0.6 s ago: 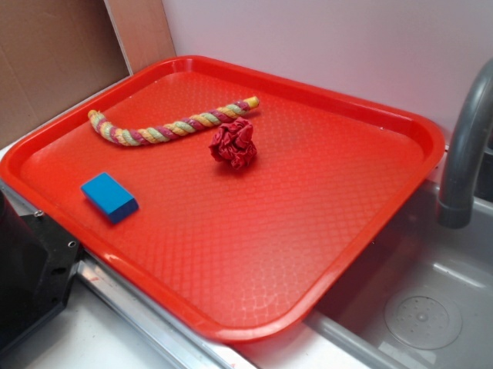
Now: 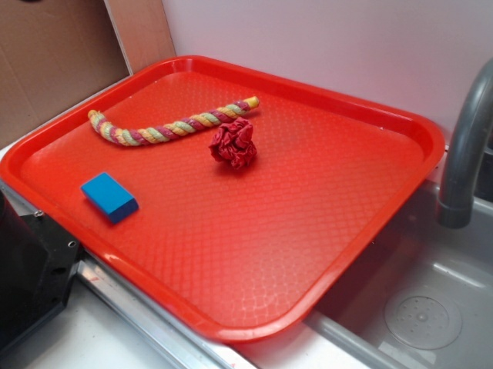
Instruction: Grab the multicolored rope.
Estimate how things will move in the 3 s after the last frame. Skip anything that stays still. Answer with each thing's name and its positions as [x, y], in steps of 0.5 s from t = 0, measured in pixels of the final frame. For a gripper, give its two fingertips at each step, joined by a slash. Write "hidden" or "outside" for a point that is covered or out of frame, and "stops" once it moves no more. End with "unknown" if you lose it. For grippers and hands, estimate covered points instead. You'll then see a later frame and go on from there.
multicolored rope: [164, 132] [164, 132] [164, 132] [164, 133] [164, 133] [160, 124] [151, 97]
robot's right gripper: outside [51, 6]/[79, 31] [121, 55]/[135, 90] [168, 115]/[169, 148] [169, 127]/[169, 149] [158, 135]/[158, 147] [123, 60]/[132, 68]

